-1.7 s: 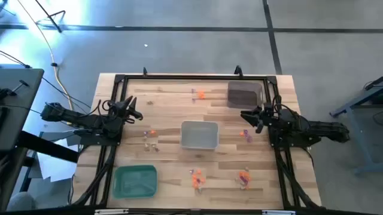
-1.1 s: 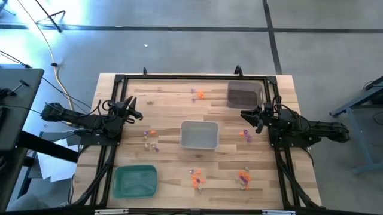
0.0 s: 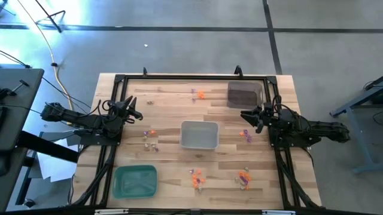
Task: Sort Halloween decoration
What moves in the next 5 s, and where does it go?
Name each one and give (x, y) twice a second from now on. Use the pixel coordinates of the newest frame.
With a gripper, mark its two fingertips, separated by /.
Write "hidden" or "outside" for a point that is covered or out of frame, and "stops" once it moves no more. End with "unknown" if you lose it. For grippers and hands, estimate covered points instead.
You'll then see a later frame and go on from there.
robot's left gripper: (133, 96)/(136, 97) (133, 96)/(136, 97) (144, 103)/(146, 105) (154, 119)/(154, 120) (153, 117)/(154, 118) (150, 110)/(151, 110) (148, 105)/(149, 105) (144, 96)/(145, 98) (138, 106)/(140, 109) (142, 104)/(142, 107) (145, 101)/(146, 104)

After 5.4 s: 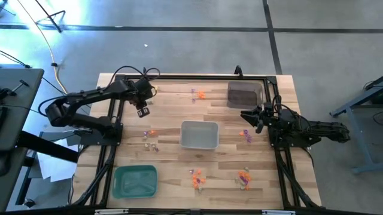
small gray skull decoration: (151, 103) (151, 103) hidden hidden hidden hidden hidden hidden hidden (159, 98) (159, 98)
robot's left gripper: (144, 102)/(145, 105) (147, 103)/(149, 106) (148, 102)/(150, 105) (147, 98)/(150, 102) (147, 101)/(150, 105) (148, 101)/(150, 105) (148, 101)/(151, 105) (149, 103)/(151, 105) (150, 104)/(150, 104) (151, 100)/(153, 101) (153, 100)/(156, 104)

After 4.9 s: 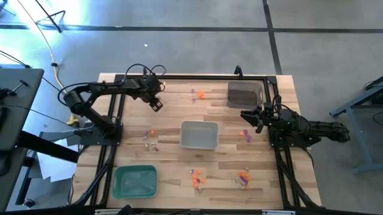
robot's left gripper: (153, 99)/(156, 103) (153, 101)/(156, 104) (154, 102)/(155, 103) (153, 102)/(154, 103) (152, 102)/(153, 103) (151, 105)/(153, 106) (150, 104)/(155, 106) (151, 106)/(156, 107) stops

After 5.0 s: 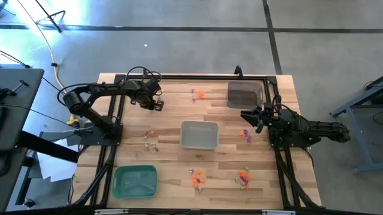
robot's left gripper: (152, 108)/(152, 108) (152, 108)/(152, 109) (161, 112)/(162, 113) (182, 127)/(182, 127) (189, 130)/(191, 132) (181, 121)/(183, 124) (162, 100)/(164, 103) (156, 95)/(159, 99) (157, 97)/(159, 101) (158, 94)/(160, 98) (158, 93)/(160, 97)

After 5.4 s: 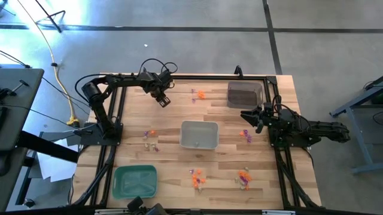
robot's left gripper: (159, 95)/(160, 98) (159, 98)/(161, 100) (159, 100)/(160, 100) (158, 100)/(159, 100) (164, 100)/(165, 101) (183, 103)/(184, 104) (198, 127)/(199, 128) (198, 133)/(201, 136) (192, 134)/(196, 138) (167, 131)/(171, 135) (154, 141)/(159, 144)

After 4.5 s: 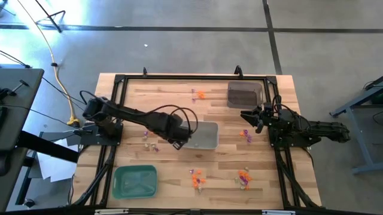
robot's left gripper: (167, 131)/(171, 135) (154, 141)/(159, 144) (150, 145)/(155, 147) (142, 140)/(147, 142) (144, 136)/(149, 138) (145, 136)/(149, 138) (147, 138)/(149, 139) (147, 139)/(149, 139) (146, 140)/(148, 141) (147, 140)/(148, 141) (150, 138)/(151, 139)

